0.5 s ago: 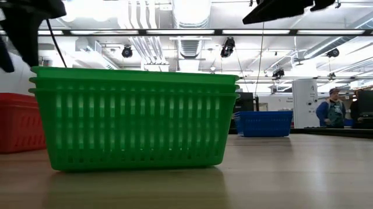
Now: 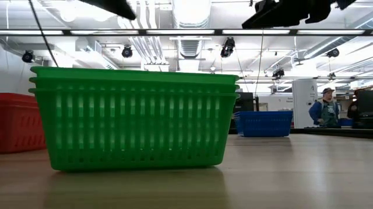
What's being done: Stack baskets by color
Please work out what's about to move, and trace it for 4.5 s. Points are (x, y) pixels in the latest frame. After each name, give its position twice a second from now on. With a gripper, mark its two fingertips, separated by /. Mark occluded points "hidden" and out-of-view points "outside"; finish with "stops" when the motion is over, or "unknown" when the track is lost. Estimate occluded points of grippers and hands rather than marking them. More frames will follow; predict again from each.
robot's left gripper: (137, 15)/(136, 14) (128, 31)/(127, 31) (109, 31)/(108, 31) (93, 29)/(93, 28) (91, 25)/(91, 25) (93, 30)/(93, 30) (96, 36)/(96, 36) (98, 42)/(98, 42) (99, 46)/(99, 45) (99, 46)/(99, 45)
robot's right gripper: (253, 25)/(244, 26) (273, 45)/(265, 44) (290, 30)/(283, 31) (295, 39)/(290, 40) (298, 42)/(293, 45) stops

